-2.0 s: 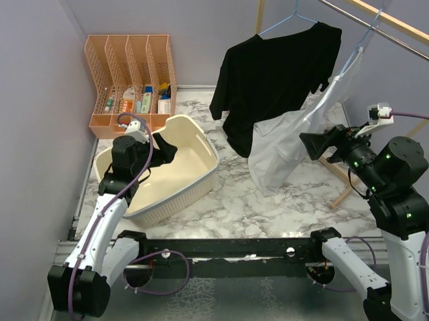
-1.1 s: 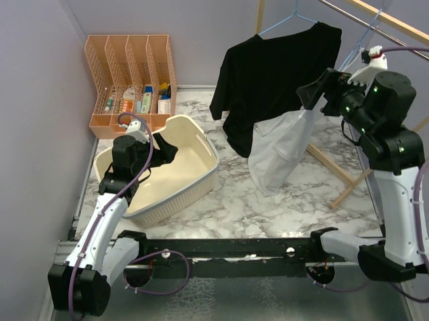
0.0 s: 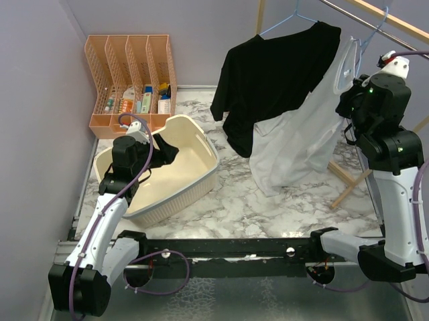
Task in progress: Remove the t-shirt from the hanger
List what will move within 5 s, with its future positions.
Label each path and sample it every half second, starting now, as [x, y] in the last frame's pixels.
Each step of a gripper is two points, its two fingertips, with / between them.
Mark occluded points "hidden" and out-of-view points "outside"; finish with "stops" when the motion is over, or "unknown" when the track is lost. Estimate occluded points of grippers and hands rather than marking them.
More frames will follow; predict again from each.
white t-shirt: [305, 129] [316, 117] [313, 120] [295, 142] [272, 166] [266, 171] [262, 168] [258, 159] [256, 154] [254, 149] [249, 145]
blue wire hanger: [359, 67] [372, 57] [357, 60] [309, 92] [268, 129] [259, 139] [260, 135] [258, 123] [251, 114] [241, 105] [233, 102]
robot's left gripper: [164, 151]/[177, 148] [165, 150]/[177, 148] [168, 143]/[182, 143] [202, 102]/[210, 117] [242, 107]/[243, 125] [246, 120]/[243, 133] [246, 126]/[246, 126] [243, 107]/[243, 107] [239, 104]/[239, 104] [227, 98]/[227, 98] [211, 89]/[211, 89]
robot's right gripper: [346, 94]/[346, 94] [360, 82]/[360, 82] [349, 100]/[349, 100] [292, 141]/[292, 141] [288, 167]/[288, 167] [286, 169]/[286, 169] [284, 171]/[288, 165] [302, 172]/[318, 165] [319, 166]/[319, 166] [342, 163]/[342, 163] [338, 162]/[338, 162]

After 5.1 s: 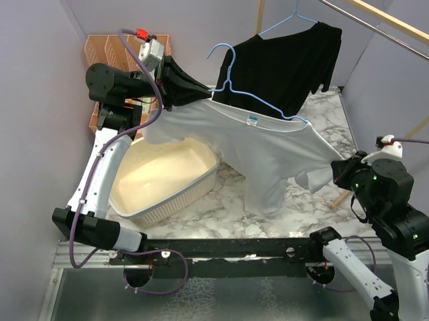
white t-shirt: [248, 144] [239, 143] [240, 146] [248, 155] [252, 166] [242, 176] [243, 180] [242, 181] [241, 180] [236, 173] [238, 177]
blue wire hanger: [232, 102] [231, 100] [231, 91] [256, 87] [292, 97] [298, 140] [297, 161] [294, 166] [292, 167] [294, 153] [293, 157]
robot's left gripper: [211, 89]/[211, 89] [213, 84]/[213, 84] [205, 78]/[205, 78] [228, 84]/[228, 84] [261, 84]/[261, 84] [280, 139]/[280, 139] [274, 145]/[274, 145] [266, 157]/[266, 157] [268, 146]/[268, 146] [272, 124]/[273, 124] [270, 126]/[270, 128]
robot's right gripper: [335, 161]/[335, 161] [318, 168]/[318, 168] [322, 170]/[322, 170] [330, 168]/[330, 168] [350, 164]/[368, 166] [336, 153]/[354, 145] [314, 161]/[329, 153] [313, 165]/[316, 163] [313, 168]/[313, 168] [317, 151]/[317, 151] [314, 156]/[314, 156]

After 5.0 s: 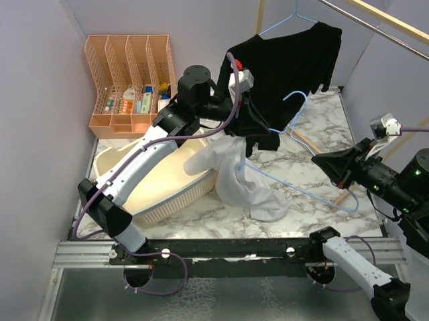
white t-shirt: [238, 177] [243, 181] [250, 182] [255, 182] stops
blue wire hanger: [293, 157] [306, 164] [313, 163] [321, 158] [338, 138] [369, 100] [377, 82] [366, 79] [368, 77] [366, 76] [366, 72]
robot's left gripper: [270, 126]/[270, 129] [259, 108]/[263, 119] [253, 103]/[260, 115] [244, 120]/[251, 131] [239, 128]/[247, 139] [236, 132]/[244, 143] [236, 132]/[243, 142] [237, 134]/[245, 145] [258, 157]/[266, 168] [259, 176]/[270, 188] [257, 178]/[272, 194]
robot's right gripper: [314, 155]/[314, 155] [325, 161]/[325, 161] [366, 152]/[366, 152] [315, 160]/[315, 160] [352, 136]/[352, 136] [383, 102]/[383, 102] [383, 87]/[383, 87] [355, 86]/[378, 95] [372, 143]/[402, 143] [344, 160]/[372, 151] [338, 163]/[366, 154]

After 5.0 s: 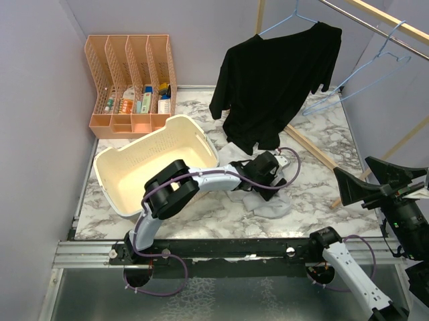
white t-shirt: [255, 182] [247, 167] [219, 125] [189, 121] [177, 171] [171, 177] stops
black t-shirt: [271, 82] [271, 82] [271, 82] [271, 82] [271, 82] [271, 82] [271, 82] [271, 82] [273, 82] [279, 84] [283, 89]
robot's left gripper: [257, 178]/[272, 194] [255, 181]/[255, 182] [235, 97]/[235, 98] [185, 118]/[185, 118] [158, 147]/[184, 154] [146, 138]/[171, 142] [155, 144]/[178, 149] [157, 145]/[180, 150] [157, 145]/[180, 151] [158, 146]/[181, 152] [161, 146]/[184, 153]
robot's right gripper: [338, 163]/[366, 154] [332, 166]/[359, 154] [289, 168]/[307, 151] [282, 163]/[299, 146] [278, 158]/[295, 142] [267, 127]/[282, 112] [253, 42]/[275, 43] [240, 36]/[265, 47] [250, 32]/[273, 47] [259, 43]/[282, 57] [293, 53]/[307, 61]

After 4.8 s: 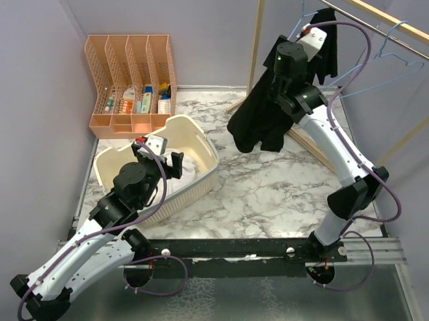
black t-shirt: [284, 87] [282, 94] [283, 93] [285, 92] [282, 110] [268, 152] [271, 172] [271, 175] [271, 178] [275, 175] [271, 170]
blue wire hanger: [300, 29] [299, 35] [306, 35] [312, 35] [283, 53] [275, 118] [269, 150] [269, 156] [271, 158] [274, 145] [266, 132]
robot's left gripper: [160, 146]/[183, 152] [162, 147]/[185, 153] [163, 147]/[185, 153] [164, 147]/[186, 154] [175, 147]/[197, 158] [200, 120]/[219, 140] [248, 121]/[252, 151] [265, 137]/[261, 156] [270, 150]/[270, 150] [271, 138]/[271, 138] [259, 126]/[259, 126]
robot's right gripper: [279, 53]/[298, 63] [299, 54]/[304, 56] [300, 51]/[300, 51] [309, 41]/[310, 41] [292, 73]/[292, 73] [299, 138]/[299, 138] [294, 174]/[294, 174] [294, 177]/[294, 177] [297, 178]/[297, 178] [309, 185]/[323, 176] [324, 183]/[325, 182]

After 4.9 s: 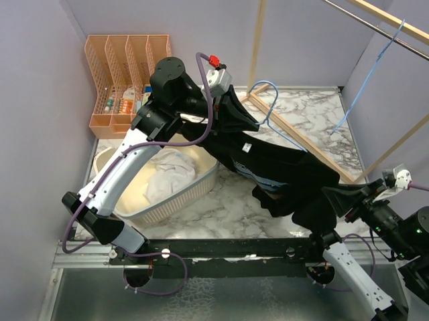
black t-shirt: [271, 171] [270, 169] [260, 167] [262, 168] [243, 177] [247, 182] stops
blue wire hanger: [267, 134] [260, 125] [260, 108] [278, 108] [291, 120] [278, 165] [276, 166] [283, 163] [292, 157] [294, 131] [320, 68]
robot's left gripper: [260, 125]/[260, 125] [252, 120]/[252, 120] [235, 98]/[235, 98] [255, 99]/[255, 99] [272, 109]/[272, 109] [269, 154]/[269, 154] [265, 154]/[265, 154] [273, 143]/[272, 148] [247, 117]/[256, 128] [214, 131]/[226, 143] [211, 143]/[221, 153]
robot's right gripper: [324, 184]/[329, 181] [335, 176]/[335, 176] [337, 181]/[337, 181] [347, 179]/[351, 180] [345, 179]/[359, 176] [318, 165]/[331, 154] [303, 174]/[313, 165] [306, 172]/[306, 172] [325, 165]/[325, 165] [305, 138]/[305, 138] [322, 83]/[322, 83]

